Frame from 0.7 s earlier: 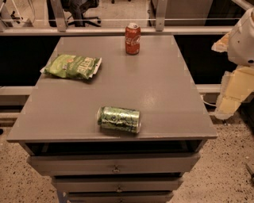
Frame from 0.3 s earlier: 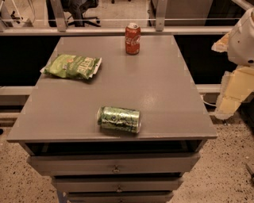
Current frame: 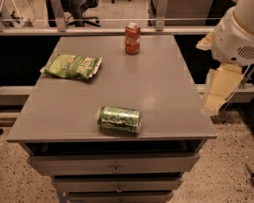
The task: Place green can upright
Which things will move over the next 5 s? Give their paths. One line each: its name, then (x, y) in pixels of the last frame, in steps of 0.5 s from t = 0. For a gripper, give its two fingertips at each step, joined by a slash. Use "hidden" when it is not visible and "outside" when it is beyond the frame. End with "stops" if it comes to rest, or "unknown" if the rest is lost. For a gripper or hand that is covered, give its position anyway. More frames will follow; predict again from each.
green can: (119, 120) (119, 120) (119, 120) (119, 120) (119, 120) (119, 120) (121, 118) (124, 112) (124, 102) (126, 82) (124, 73)
robot gripper: (207, 113)/(198, 47) (170, 119)/(163, 56) (144, 128)/(141, 68) (126, 136)/(127, 79) (114, 139)/(119, 84) (105, 141)/(114, 89) (106, 135)/(115, 96) (109, 125)/(117, 99) (110, 113)/(118, 88) (110, 89)/(117, 69) (107, 76)/(114, 59)

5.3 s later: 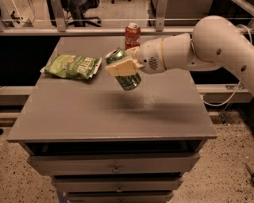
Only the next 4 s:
green can: (123, 69) (120, 70) (118, 74) (119, 82) (120, 87) (120, 91) (119, 94) stops
robot gripper: (107, 69)/(112, 55) (106, 71)/(111, 57) (105, 78)/(110, 62) (107, 87)/(110, 69) (108, 93)/(111, 75) (110, 100)/(111, 76) (114, 112)/(113, 71) (135, 112)/(132, 66) (163, 103)/(160, 57)

